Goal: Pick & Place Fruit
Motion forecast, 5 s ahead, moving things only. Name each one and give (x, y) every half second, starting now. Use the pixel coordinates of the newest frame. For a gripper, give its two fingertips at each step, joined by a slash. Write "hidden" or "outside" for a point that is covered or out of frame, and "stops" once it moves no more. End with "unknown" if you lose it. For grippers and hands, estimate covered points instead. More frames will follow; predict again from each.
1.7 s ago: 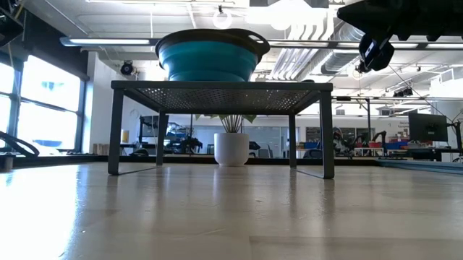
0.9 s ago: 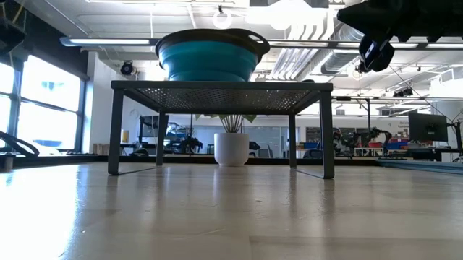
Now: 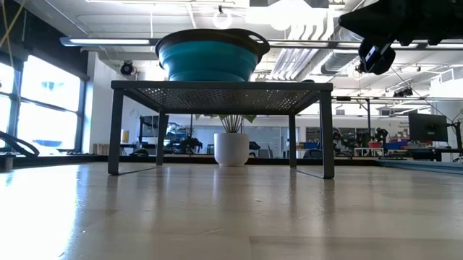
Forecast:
red fruit: hidden hidden hidden hidden hidden hidden (1, 91) (47, 18) hidden (176, 16) hidden
robot's left gripper: outside outside outside outside outside outside outside (42, 5)/outside outside (174, 15)/(178, 3) (178, 32)/(185, 25)

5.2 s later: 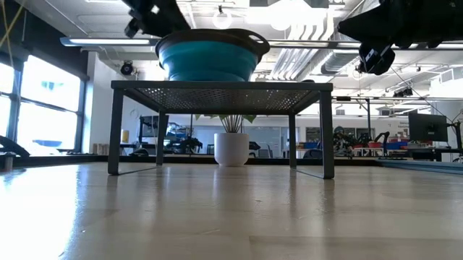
robot's left gripper: (184, 40)/(190, 34) (185, 51)/(192, 47) (182, 51)/(194, 46) (197, 20)/(199, 14) outside outside outside outside outside outside outside
robot's right gripper: (339, 26)/(339, 26) (339, 28)/(339, 28) (339, 28)/(339, 28) (339, 27)/(339, 28) (339, 24)/(339, 24) (339, 23)/(339, 23) (340, 22)/(340, 22) (349, 5)/(349, 5) (350, 11)/(349, 11) stops

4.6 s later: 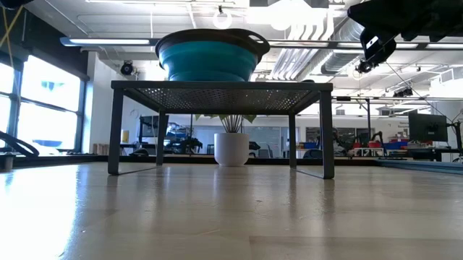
robot's right gripper: (350, 9)/(350, 10) (350, 10)/(350, 10) (351, 12)/(350, 12) (351, 16)/(350, 16) (350, 16)/(350, 16) (350, 19)/(350, 19) (350, 21)/(350, 21) (353, 37)/(353, 37) (357, 49)/(357, 49) stops

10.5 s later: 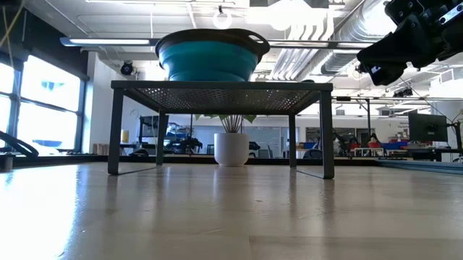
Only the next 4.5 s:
red fruit: hidden hidden hidden (188, 16) (194, 34) hidden hidden hidden hidden hidden
green fruit: hidden hidden hidden (188, 16) (194, 34) hidden hidden hidden hidden hidden
robot's left gripper: outside (26, 21)/outside (150, 7)/outside (191, 29)/(208, 18) (187, 50)/(206, 42) (188, 44)/(206, 31) (185, 2)/outside outside (24, 22)/(13, 9) outside

